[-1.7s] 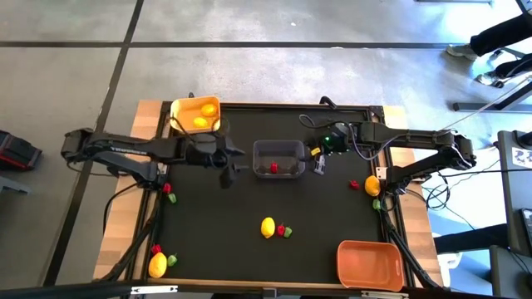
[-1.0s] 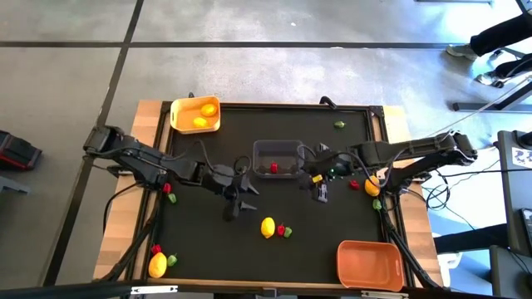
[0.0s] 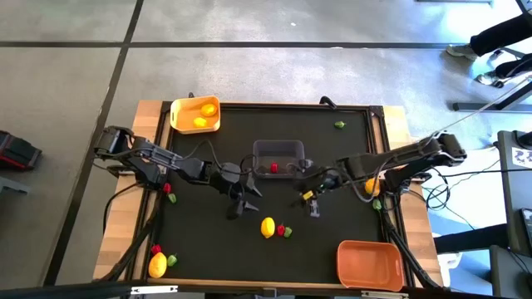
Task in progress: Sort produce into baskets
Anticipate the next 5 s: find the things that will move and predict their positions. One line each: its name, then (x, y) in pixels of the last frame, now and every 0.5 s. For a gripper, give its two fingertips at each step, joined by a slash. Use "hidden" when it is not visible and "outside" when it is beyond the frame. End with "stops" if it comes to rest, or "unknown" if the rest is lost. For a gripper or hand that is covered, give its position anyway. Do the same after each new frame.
left gripper: (263, 197)/(258, 210) (264, 206)/(260, 219) (267, 215)/(262, 230) (269, 214)/(265, 228) (269, 209)/(267, 225) (270, 212)/(267, 228) (270, 215)/(267, 233) (271, 219)/(267, 236) (271, 219)/(267, 235) (271, 220)/(268, 234) (266, 214)/(263, 228)
right gripper: (288, 188)/(290, 205) (289, 205)/(293, 222) (297, 224)/(301, 240) (303, 230)/(310, 246) stops

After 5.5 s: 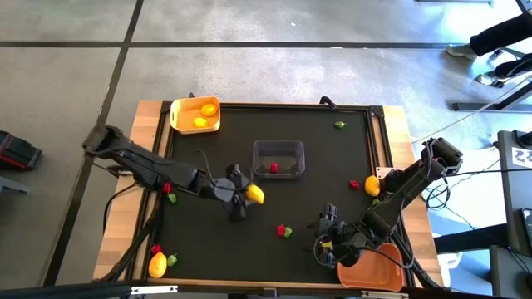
yellow lemon: (254, 194) (236, 160) (227, 144) (217, 128) (208, 112) (208, 116) (209, 117) stops
left gripper: (255, 188)/(254, 202) (234, 154)/(237, 168) (224, 139)/(229, 151) (213, 123)/(220, 133) (203, 108)/(212, 116) (204, 112)/(213, 120) (203, 112)/(214, 122) (203, 111)/(215, 122) (216, 125)/(226, 139) (224, 148)/(231, 164) (232, 171)/(235, 189)

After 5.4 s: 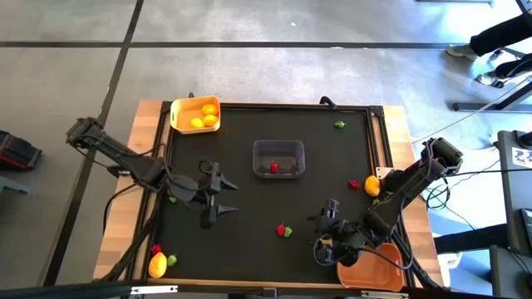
left gripper: (239, 189)/(239, 209) (240, 215)/(238, 236) (222, 238)/(218, 258) (188, 252)/(176, 266) (173, 257)/(158, 267) (166, 261)/(149, 267) (165, 261)/(148, 267) (165, 261)/(148, 267) (163, 261)/(148, 267) (161, 261)/(147, 266) (165, 256)/(152, 262)

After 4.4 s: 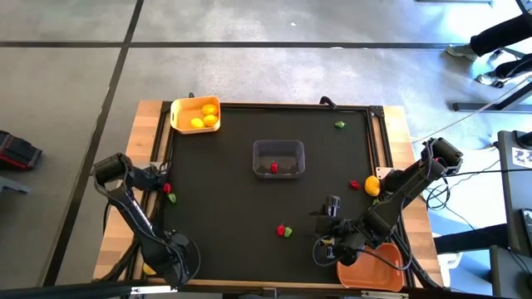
large yellow-orange lemon: (153, 264) (155, 262) hidden (199, 224) (212, 203) hidden (198, 121) (195, 115) stops
left gripper: (161, 262)/(147, 267) (162, 259)/(149, 266) (177, 242)/(165, 249) (205, 219)/(195, 230) (216, 198)/(210, 210) (217, 172)/(215, 185) (201, 128)/(204, 140) (192, 111)/(199, 122) (188, 104)/(197, 114) stops
right gripper: (308, 213)/(313, 233) (308, 213)/(313, 233) (308, 213)/(311, 233) (308, 210)/(305, 232) (308, 209)/(304, 230) (308, 206)/(303, 227) (306, 197)/(299, 217) (304, 192)/(297, 211) (303, 189)/(296, 208) (298, 186)/(294, 205) (294, 184)/(292, 203)

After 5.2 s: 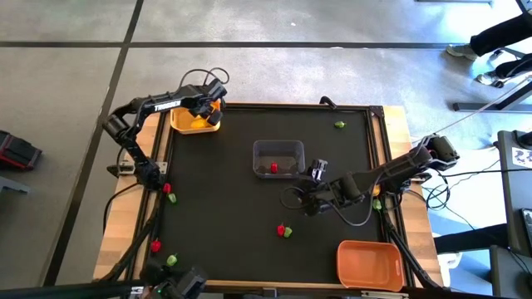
small red pepper: (281, 230) (281, 230) (281, 230) (281, 230) (281, 230) (281, 230) (281, 230) (281, 230) (281, 228) (280, 226) (279, 204)
left gripper: (188, 107)/(198, 117) (185, 105)/(200, 119) (200, 103)/(210, 119) (234, 145)/(236, 163) (254, 185)/(254, 203) (270, 202)/(270, 218) (276, 215)/(274, 231) (283, 221)/(280, 235) (282, 224)/(280, 233) (281, 221)/(279, 230) (280, 200)/(278, 209)
right gripper: (293, 183)/(291, 202) (293, 181)/(292, 200) (292, 184)/(291, 203) (293, 198)/(292, 216) (291, 205)/(292, 223) (291, 205)/(292, 224) (291, 205)/(291, 223) (291, 205)/(291, 223) (291, 204)/(290, 223) (291, 204)/(290, 223) (301, 198)/(297, 215)

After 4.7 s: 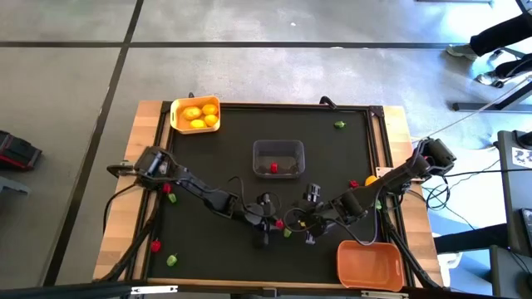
small red pepper: (279, 224) (277, 181) (272, 155) (268, 155) hidden hidden hidden hidden hidden hidden hidden
left gripper: (280, 220)/(278, 228) (277, 177)/(277, 185) (271, 151)/(272, 159) (269, 149)/(273, 161) (269, 150)/(272, 163) (269, 152)/(272, 164) (269, 152)/(272, 164) (269, 152)/(272, 164) (269, 154)/(272, 166) (268, 155)/(270, 168) (266, 156)/(268, 169)
right gripper: (292, 204)/(290, 223) (312, 191)/(308, 208) (330, 181)/(325, 197) (337, 180)/(333, 194) (346, 179)/(342, 193) (352, 178)/(349, 191) (355, 179)/(353, 189) (354, 179)/(353, 187) (342, 168)/(342, 176) (321, 159)/(320, 167) (297, 153)/(296, 161)

